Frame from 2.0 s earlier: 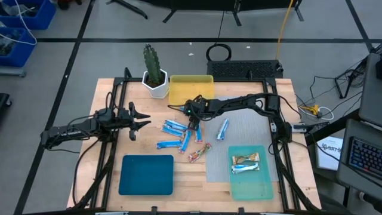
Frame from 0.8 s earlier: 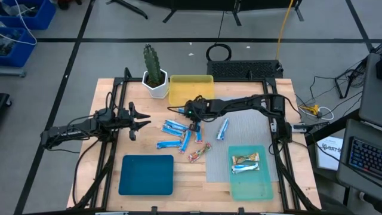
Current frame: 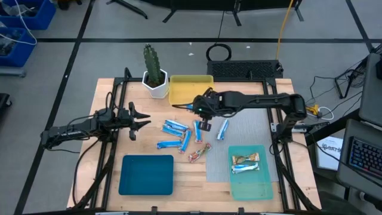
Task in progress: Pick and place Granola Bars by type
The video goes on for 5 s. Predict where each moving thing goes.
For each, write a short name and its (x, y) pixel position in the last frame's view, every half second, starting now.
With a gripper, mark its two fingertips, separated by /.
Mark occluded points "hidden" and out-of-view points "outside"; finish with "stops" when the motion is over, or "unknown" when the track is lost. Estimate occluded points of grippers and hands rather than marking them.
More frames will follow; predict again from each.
blue granola bar: (198, 110) (219, 116) hidden (247, 155) (248, 161) (248, 167) (248, 172) (249, 175) (250, 177) stops
robot's right gripper: (201, 112)/(201, 112) (225, 122)/(226, 121) (239, 140)/(239, 140) (256, 155)/(256, 155) (257, 166)/(257, 166) (255, 170)/(255, 170) (253, 176)/(253, 175) (250, 173)/(250, 173) (253, 176)/(253, 172) stops

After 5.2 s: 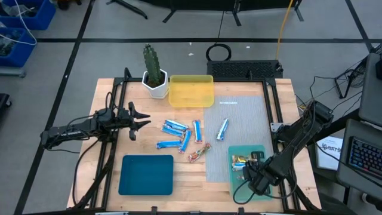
robot's right gripper: (255, 176)/(254, 170) (254, 174)/(253, 166) (252, 168)/(250, 159) (241, 154)/(241, 144) (231, 150)/(231, 140) (220, 137)/(219, 127) (216, 118)/(212, 110) (223, 121)/(217, 115) (226, 125)/(220, 119) (226, 128)/(220, 123) (225, 130)/(219, 125)

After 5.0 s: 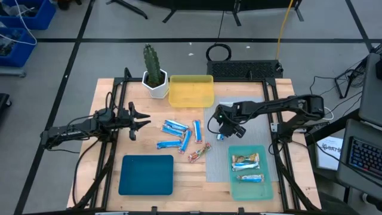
blue and silver granola bar: (223, 129) (223, 129) (222, 129) (221, 125) (218, 116) (212, 102) (207, 79) (202, 52) (199, 39) (201, 57) (203, 74)
robot's right gripper: (225, 130)/(219, 125) (225, 132)/(219, 127) (222, 130)/(220, 129) (221, 125)/(220, 125) (219, 114)/(219, 114) (211, 99)/(211, 99) (206, 78)/(206, 77) (204, 51)/(204, 51) (202, 44)/(203, 44) (204, 59)/(204, 59) (203, 77)/(204, 77)

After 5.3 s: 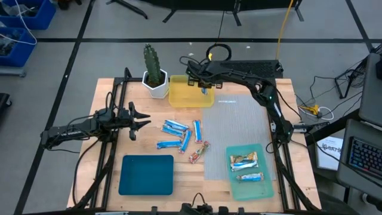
blue and silver granola bar: (205, 84) (205, 87) (206, 90) (206, 93) (207, 94) (207, 94) (207, 94) hidden hidden (207, 94) (207, 94)
robot's right gripper: (205, 85)/(205, 85) (207, 94)/(207, 94) (207, 95)/(207, 95) (205, 95)/(209, 95) (202, 90)/(209, 89) (197, 71)/(204, 69) (195, 54)/(202, 48) (197, 69)/(200, 59) (197, 105)/(195, 95) (202, 135)/(197, 126) (200, 145)/(195, 137)

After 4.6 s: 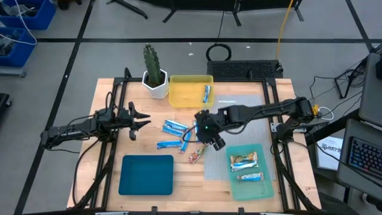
red and gold granola bar: (199, 152) (199, 152) (199, 152) (199, 152) (199, 152) (199, 152) (199, 152) (193, 144) (185, 131) (180, 117) (178, 103)
robot's left gripper: (151, 117)/(151, 121) (151, 116)/(151, 121) (151, 117)/(151, 121) (151, 117)/(151, 121) (151, 117)/(151, 121) (151, 117)/(151, 121) (151, 117)/(151, 121) (149, 116)/(148, 120) (137, 99)/(138, 104) (142, 87)/(144, 96) (160, 82)/(162, 97)
robot's right gripper: (202, 138)/(198, 130) (199, 145)/(194, 138) (199, 149)/(195, 142) (202, 152)/(197, 145) (206, 154)/(201, 148) (204, 153)/(201, 149) (203, 152)/(202, 151) (198, 142)/(198, 142) (191, 128)/(191, 128) (180, 117)/(180, 117) (180, 102)/(180, 102)

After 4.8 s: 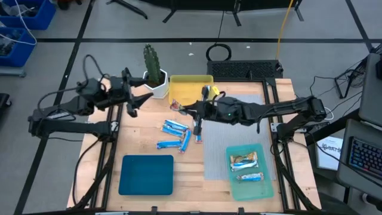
red and gold granola bar: (178, 107) (178, 97) (178, 96) (178, 96) (178, 96) (178, 96) (176, 99) (172, 110) (162, 134) (150, 159) (141, 174)
robot's left gripper: (151, 80)/(154, 93) (167, 88)/(167, 104) (176, 87)/(176, 104) (179, 84)/(181, 99) (180, 89)/(180, 96) (180, 93)/(180, 94) (178, 93)/(178, 94) (174, 102)/(174, 102) (169, 129)/(169, 129) (153, 155)/(153, 155) (146, 170)/(146, 170)
robot's right gripper: (180, 108)/(180, 108) (180, 96)/(180, 96) (180, 96)/(180, 96) (180, 97)/(180, 97) (180, 97)/(180, 97) (180, 99)/(180, 97) (186, 100)/(190, 88) (207, 93)/(211, 79) (209, 97)/(212, 83) stops

